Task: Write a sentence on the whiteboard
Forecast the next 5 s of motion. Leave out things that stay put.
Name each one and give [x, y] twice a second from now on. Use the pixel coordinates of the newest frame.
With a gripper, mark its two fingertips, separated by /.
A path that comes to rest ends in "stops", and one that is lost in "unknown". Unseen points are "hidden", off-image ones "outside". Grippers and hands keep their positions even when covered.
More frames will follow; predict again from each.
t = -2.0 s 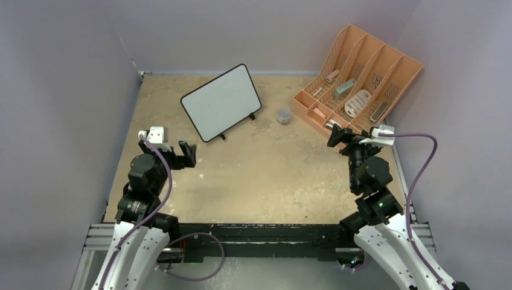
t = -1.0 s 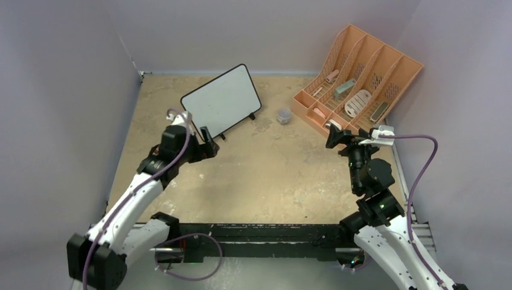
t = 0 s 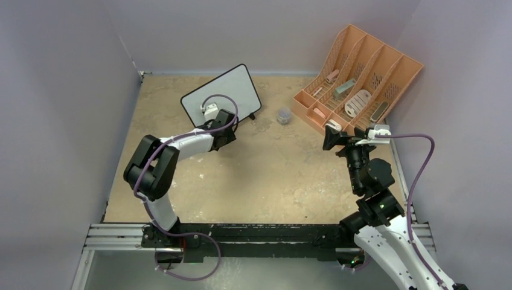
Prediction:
black-framed whiteboard: [221, 103] [225, 113] [229, 124] [233, 134] [241, 145] stops
robot's left gripper: [217, 141]/[228, 136] [220, 137]/[224, 135] [218, 149]/[220, 148] [228, 173]/[231, 172] [237, 182]/[240, 181] [232, 188]/[249, 183] [212, 158]/[236, 152] [172, 128]/[199, 120] [146, 143]/[165, 127] [149, 159]/[162, 147] [151, 154]/[158, 148]

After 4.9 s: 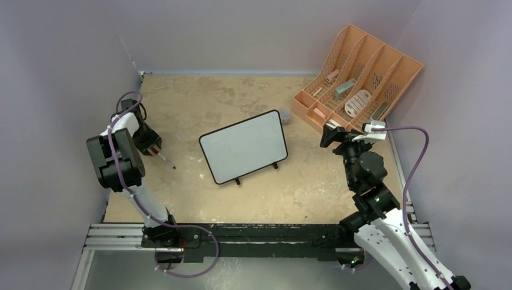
white marker: [165, 159] [163, 160] [163, 152] [169, 135] [191, 115] [232, 115] [253, 114] [256, 113] stops
red marker cap: [154, 150] [154, 151] [153, 143] [157, 126] [179, 105] [220, 104] [242, 105] [245, 103] stops
robot's left gripper: [152, 154]/[159, 148] [153, 153]/[155, 151] [149, 146]/[151, 144] [152, 125]/[153, 123] [177, 105]/[177, 103] [223, 107]/[224, 105] [241, 104]/[242, 102] [245, 102]/[245, 100] [246, 102]/[246, 100] [246, 102]/[246, 99] [243, 106]/[244, 100]
robot's right gripper: [325, 124]/[351, 128] [325, 124]/[351, 128] [320, 126]/[345, 126] [303, 122]/[327, 114] [289, 115]/[311, 104] [274, 113]/[294, 101] [262, 116]/[280, 107] [256, 113]/[266, 110] [255, 112]/[262, 110] [257, 114]/[261, 113] [259, 115]/[260, 115]

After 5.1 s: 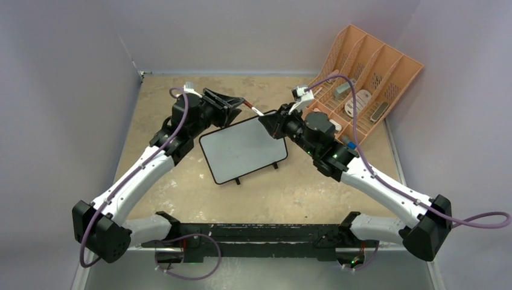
white marker: [258, 111] [255, 119] [249, 125] [248, 127] [249, 128] [249, 128] [252, 128] [252, 131] [250, 134] [252, 135] [253, 137]
red marker cap: [247, 103] [243, 114] [236, 121] [234, 123] [234, 127] [234, 128] [238, 128] [237, 130] [236, 133] stops
robot's left gripper: [240, 108]/[242, 99] [222, 106]/[234, 111] [225, 114]/[233, 134] [234, 116]/[237, 130] [239, 123]/[240, 127] [240, 126]/[241, 129] [242, 125]/[242, 129] [239, 128]/[240, 131] stops
robot's right gripper: [261, 117]/[262, 116] [261, 123]/[262, 122] [255, 129]/[257, 128] [254, 130]/[255, 129] [253, 131]/[254, 129] [252, 130]/[254, 129] [248, 134]/[252, 130] [248, 139]/[255, 131] [251, 138]/[254, 134] stops

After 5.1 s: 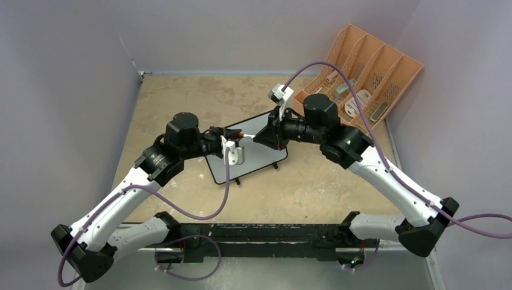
white marker: [254, 137] [266, 136] [288, 116] [305, 110] [312, 113] [315, 118] [313, 119] [305, 116] [296, 110] [284, 113] [277, 117]
red marker cap: [239, 135] [224, 127] hidden hidden hidden hidden hidden [263, 200] stops
robot's left gripper: [240, 131]/[241, 134] [225, 124]/[225, 127] [231, 134]/[232, 137] [257, 171]/[257, 174] [261, 196]/[262, 198] [265, 196]/[267, 200] [261, 186]/[269, 200] [245, 134]/[260, 146] [198, 108]/[214, 112] [192, 134]/[198, 134] [199, 138]/[201, 139]
robot's right gripper: [255, 137]/[257, 135] [272, 138]/[273, 137] [292, 120]/[294, 118] [307, 113]/[309, 113] [314, 116]/[317, 116] [317, 123]/[319, 123] [315, 123]/[317, 123] [304, 118]/[307, 118] [296, 112]/[298, 112] [286, 117]/[288, 115] [282, 121]/[283, 120]

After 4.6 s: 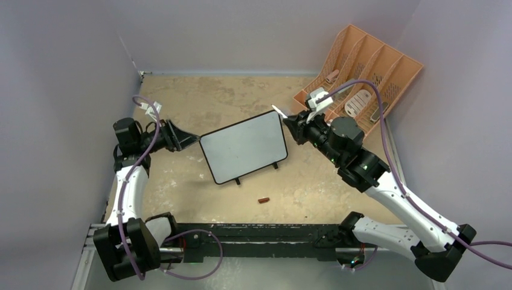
black-framed whiteboard: [243, 147] [243, 147] [244, 147] [249, 148] [250, 149] stops
white marker: [282, 114] [276, 118] [269, 122] [257, 134] [243, 151] hidden hidden hidden hidden hidden hidden
robot's left gripper: [194, 136]/[199, 136] [200, 137]/[202, 139] [207, 139]/[208, 139] [212, 144]/[212, 145] [214, 145]/[214, 146] stops
robot's right gripper: [285, 118]/[287, 117] [281, 121]/[283, 120] [271, 125]/[273, 124] [261, 137]/[262, 136] [244, 157]/[245, 156] [232, 155]/[234, 153] [229, 157]/[231, 156] stops

